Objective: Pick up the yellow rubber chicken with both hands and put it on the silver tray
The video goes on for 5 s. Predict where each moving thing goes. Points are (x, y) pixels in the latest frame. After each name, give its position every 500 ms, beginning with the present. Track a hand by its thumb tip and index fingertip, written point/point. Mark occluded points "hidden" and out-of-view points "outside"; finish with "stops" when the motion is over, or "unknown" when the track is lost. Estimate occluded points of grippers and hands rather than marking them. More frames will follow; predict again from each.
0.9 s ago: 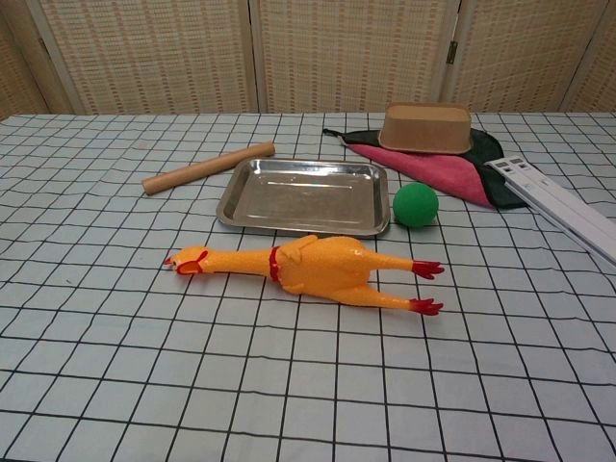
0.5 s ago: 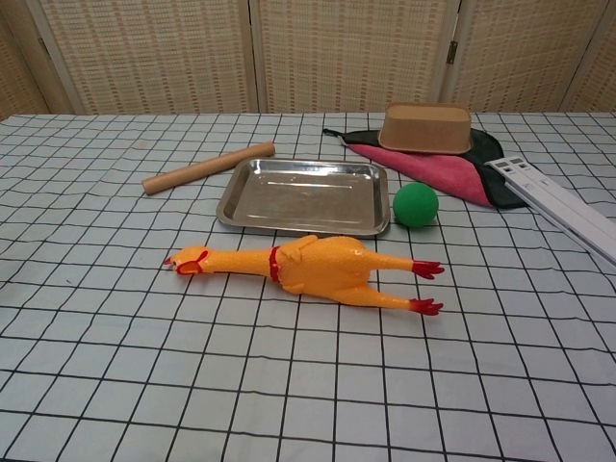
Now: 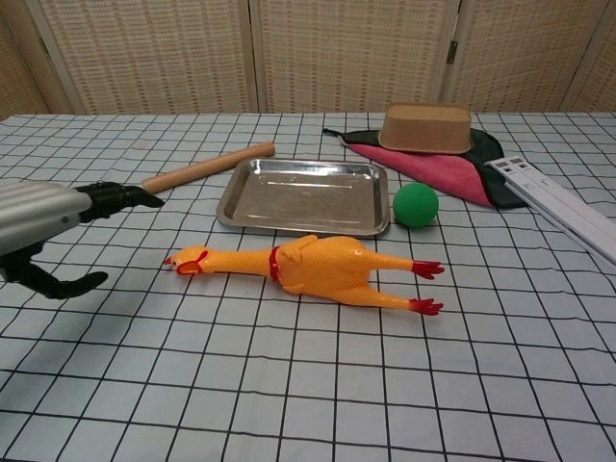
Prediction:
yellow rubber chicken: (308, 269) (308, 269) (312, 269) (325, 266) (324, 243) (316, 211) (315, 190) (317, 175) (318, 179) (317, 192) (318, 180)
left robot hand: (105, 276)/(163, 203) (192, 278)/(240, 218) (220, 278)/(256, 238) (234, 256)/(247, 238) (229, 236)/(240, 216) (216, 211)/(227, 189) (213, 194)/(223, 171) (207, 192)/(218, 189) (193, 195)/(205, 193) (191, 197)/(206, 193) (188, 193)/(202, 191)
right robot hand: outside outside outside outside (614, 217)/(566, 106) (461, 246)/(409, 135) (360, 242)/(335, 147) (335, 210)/(323, 133) (341, 217)/(320, 135) (339, 235)/(297, 117) (323, 187)/(305, 135)

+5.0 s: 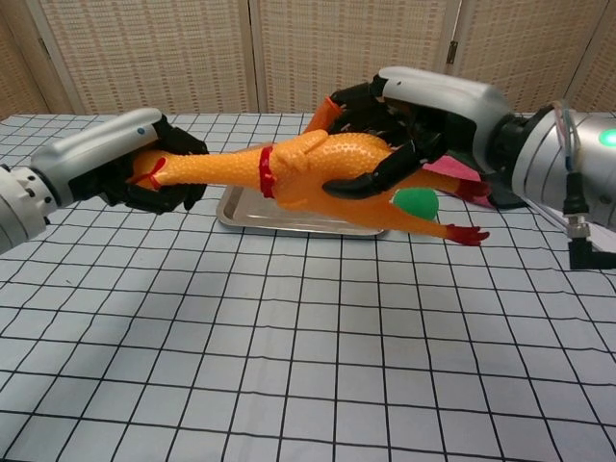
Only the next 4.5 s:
yellow rubber chicken: (318, 180) (314, 195) (289, 183) (272, 164) (274, 163) (285, 168) (301, 184) (309, 192) (301, 198) (299, 200)
silver tray: (304, 196) (304, 196) (304, 196) (304, 196) (305, 196) (307, 197) (327, 201) (336, 203) stops
green ball: (415, 205) (415, 205) (415, 205) (415, 205) (415, 205) (415, 205) (437, 207) (445, 207) stops
left robot hand: (188, 193)/(202, 191) (183, 188)/(197, 185) (176, 171)/(190, 157) (170, 154)/(184, 134) (182, 164)/(192, 139) (201, 166)/(211, 124) (223, 183)/(234, 136) (234, 197)/(249, 151) (236, 192)/(257, 150) (168, 168)/(200, 103)
right robot hand: (323, 187)/(305, 135) (335, 210)/(316, 153) (443, 182)/(398, 71) (536, 170)/(475, 30) (548, 173)/(492, 45) (561, 175)/(506, 50) (594, 164)/(535, 31) (614, 161)/(554, 19) (614, 148)/(568, 5) outside

